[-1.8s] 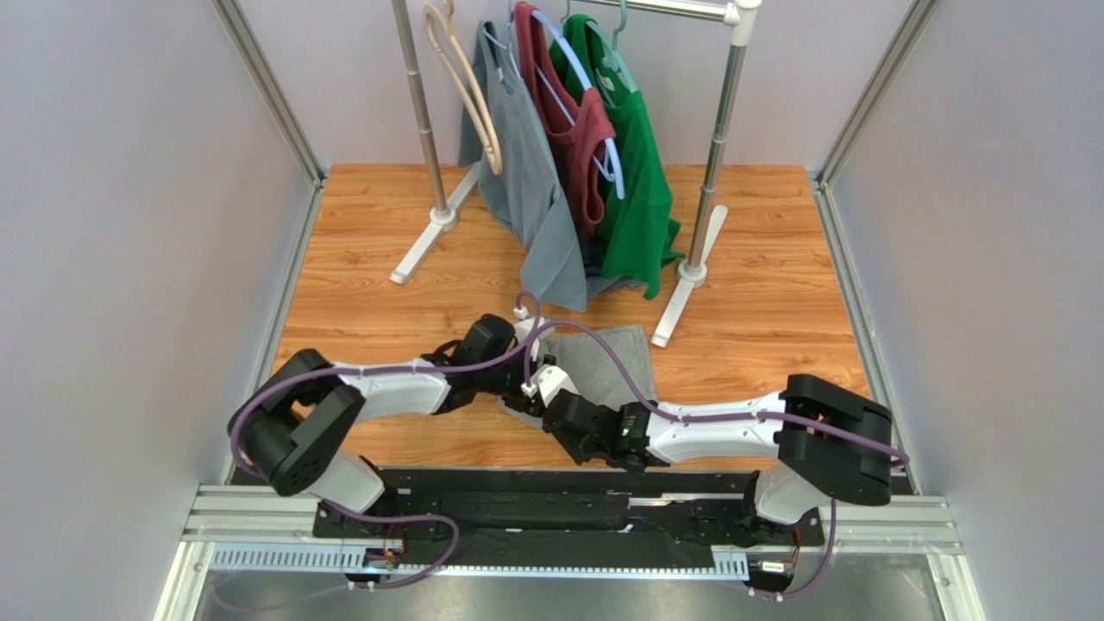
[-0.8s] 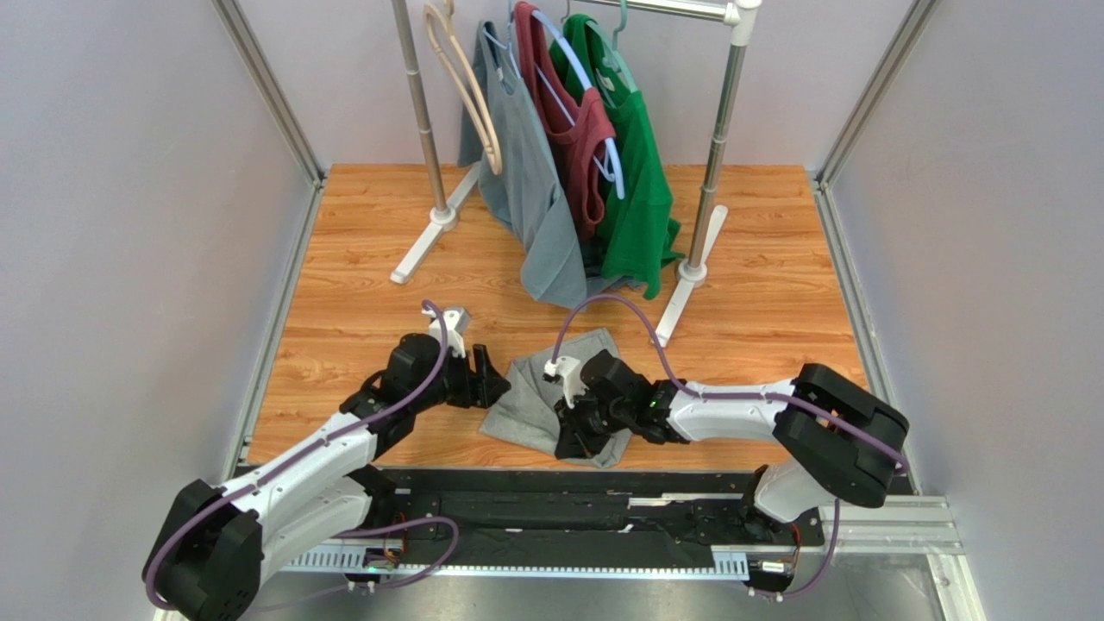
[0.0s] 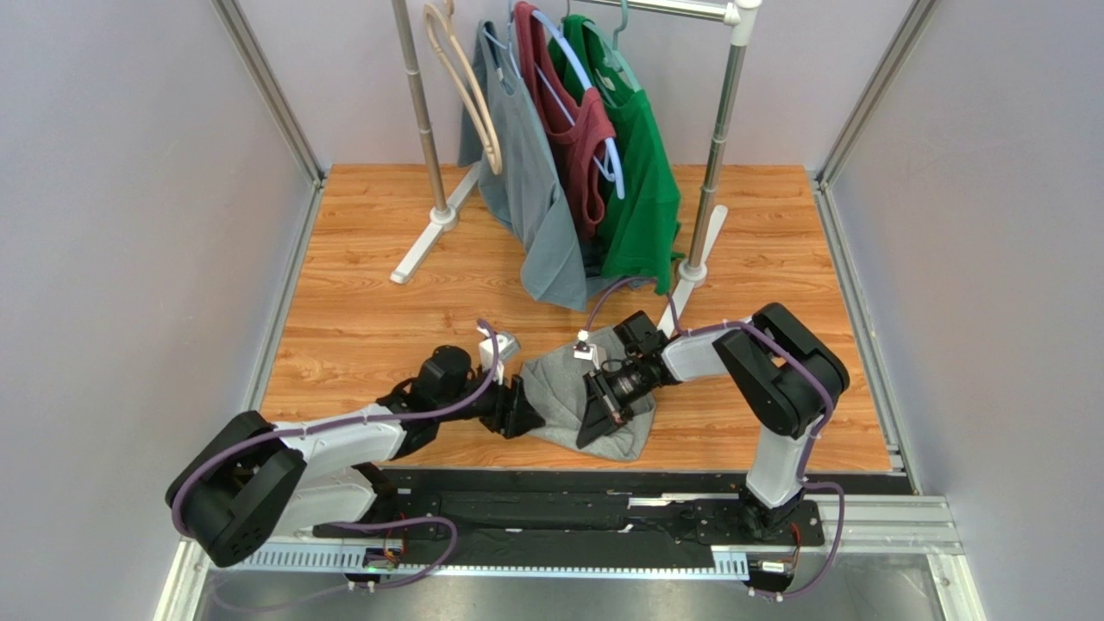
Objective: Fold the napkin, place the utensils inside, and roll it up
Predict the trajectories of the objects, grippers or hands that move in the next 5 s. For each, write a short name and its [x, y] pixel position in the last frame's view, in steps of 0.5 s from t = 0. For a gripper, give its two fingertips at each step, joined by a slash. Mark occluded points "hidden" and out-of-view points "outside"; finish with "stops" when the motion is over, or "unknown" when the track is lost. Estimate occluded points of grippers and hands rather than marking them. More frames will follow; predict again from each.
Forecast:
robot's left gripper: [529, 408]/[545, 421] [557, 408]/[571, 431] [564, 417]/[577, 440] [567, 421]/[577, 440] [572, 422]/[583, 441] [583, 423]/[589, 432] [591, 426]/[596, 433] [584, 419]/[590, 424] stops
robot's right gripper: [578, 442]/[579, 442] [583, 439]/[583, 439] [583, 439]/[583, 439] [585, 439]/[585, 439] [586, 437]/[587, 438] [590, 422]/[603, 425] [630, 383]/[651, 383] [598, 424]/[618, 409] [585, 430]/[603, 403] [603, 440]/[617, 411] [607, 439]/[618, 412]

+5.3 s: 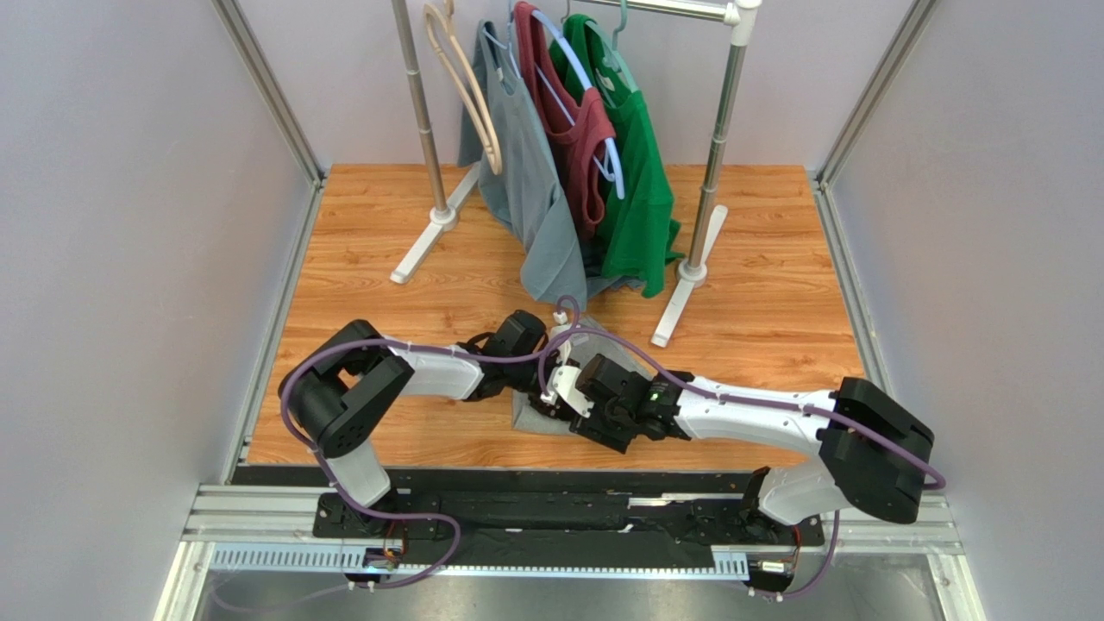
grey cloth napkin: [585, 386] [576, 385] [569, 386] [564, 393] [562, 402] [562, 403] [568, 397] [571, 395] [571, 395] [574, 391] [577, 386]
robot's left gripper: [577, 419]/[582, 422] [567, 415]/[578, 421] [527, 391]/[549, 396] [467, 361]/[494, 356] [459, 359]/[483, 355] [469, 370]/[488, 370] [480, 386]/[497, 387] [491, 394]/[506, 396] [494, 388]/[504, 390] [503, 381]/[503, 381] [511, 377]/[511, 377]
robot's right gripper: [606, 437]/[615, 412] [598, 422]/[600, 415] [583, 422]/[584, 417] [578, 434]/[579, 429] [573, 441]/[574, 436] [571, 435]/[573, 432] [574, 426]/[576, 424] [575, 424]/[577, 422] [575, 424]/[577, 422] [574, 423]/[581, 416] [575, 395]/[590, 377]

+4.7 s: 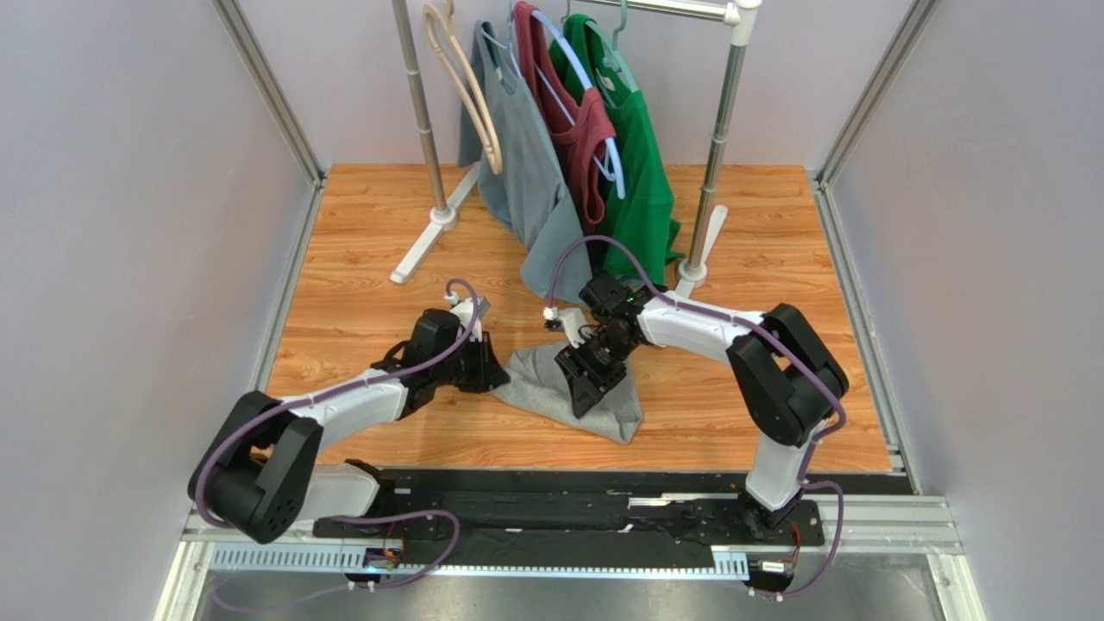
robot's left gripper: [508, 378]/[508, 378] [512, 378]/[512, 378] [513, 379]/[513, 379] [505, 374]/[517, 375] [487, 370]/[508, 372] [480, 376]/[501, 378] [479, 381]/[498, 381] [492, 386]/[498, 386] [500, 380]/[500, 380] [508, 378]/[508, 378] [511, 378]/[511, 378]
robot's right gripper: [577, 413]/[590, 401] [563, 415]/[576, 392] [570, 427]/[583, 404] [575, 416]/[580, 411] [566, 421]/[570, 415] [561, 420]/[564, 416] [564, 417]/[566, 414] [564, 416]/[567, 414] [568, 413]/[574, 408] [568, 411]/[589, 386] [560, 425]/[577, 394]

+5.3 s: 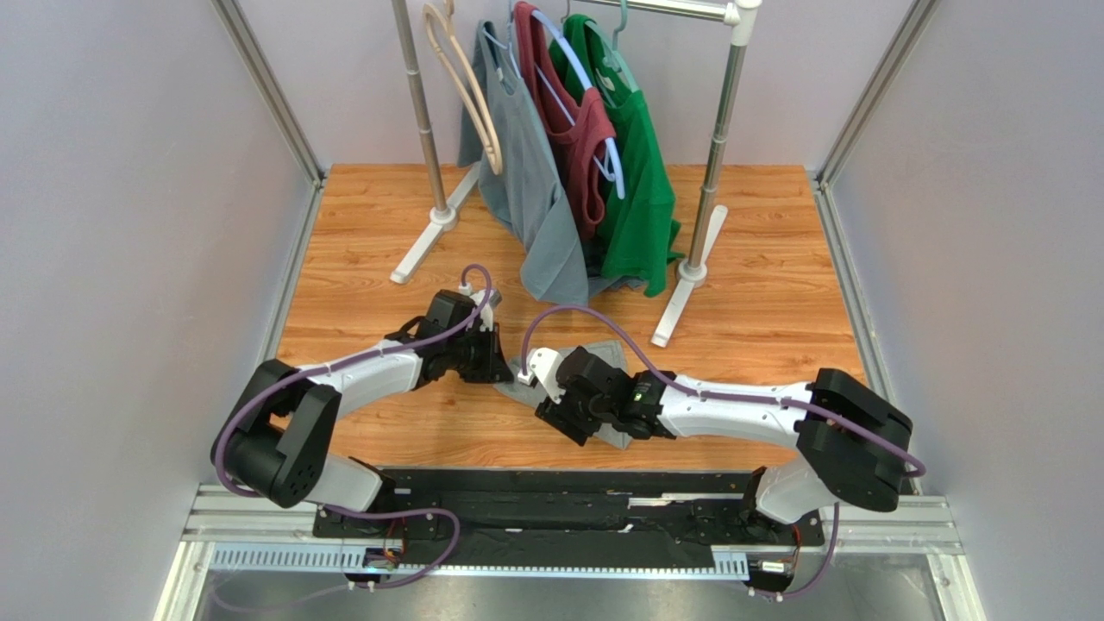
robot's left gripper: [512, 378]/[512, 378] [512, 378]/[512, 378] [502, 359]/[517, 361] [487, 365]/[505, 367] [493, 358]/[509, 360] [488, 360]/[505, 362] [495, 363]/[502, 364] [505, 364]/[505, 364] [513, 359]/[513, 359] stops
robot's right gripper: [562, 427]/[575, 401] [561, 426]/[576, 401] [565, 409]/[570, 403] [562, 407]/[567, 402] [556, 410]/[560, 405] [556, 408]/[559, 404] [554, 408]/[558, 405] [556, 410]/[567, 401] [572, 404]/[596, 382] [562, 414]/[579, 389] [568, 414]/[577, 400]

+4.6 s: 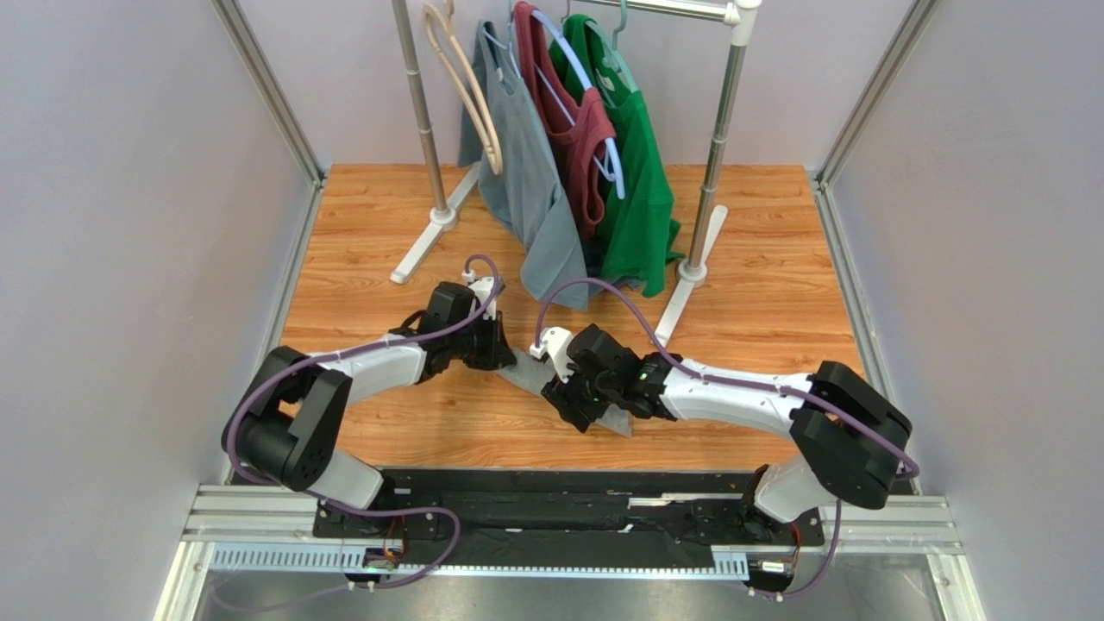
robot's left gripper: [515, 360]/[515, 360] [512, 359]/[519, 360] [484, 352]/[507, 352] [485, 357]/[504, 357] [494, 360]/[509, 361] [509, 360]/[509, 360] [510, 359]/[510, 359] [511, 358]/[511, 358] [512, 358]/[512, 358] [512, 358]/[512, 358] [504, 354]/[516, 353]

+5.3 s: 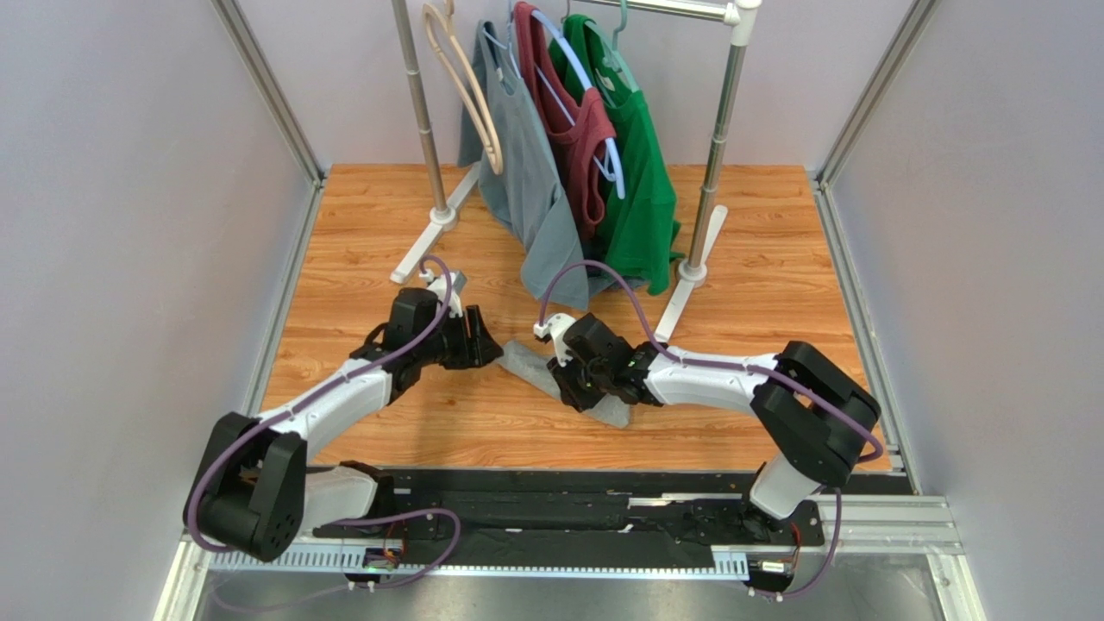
grey cloth napkin: [569, 385] [565, 388] [562, 392] [562, 393] [562, 391] [561, 390] [559, 390] [553, 392] stops
robot's left gripper: [482, 351]/[501, 351] [480, 356]/[498, 356] [486, 359]/[501, 360] [500, 364]/[502, 364] [504, 358]/[504, 358] [505, 360]/[505, 360] [505, 361]/[505, 361] [492, 355]/[510, 353] [472, 347]/[493, 345] [475, 349]/[496, 347] [490, 347]/[505, 345]
robot's right gripper: [564, 401]/[569, 396] [559, 409]/[563, 406] [559, 407]/[562, 405] [559, 408]/[562, 405] [573, 397]/[593, 382] [582, 413]/[607, 391] [583, 427]/[607, 408] [577, 427]/[589, 417] [570, 424]/[579, 419] stops

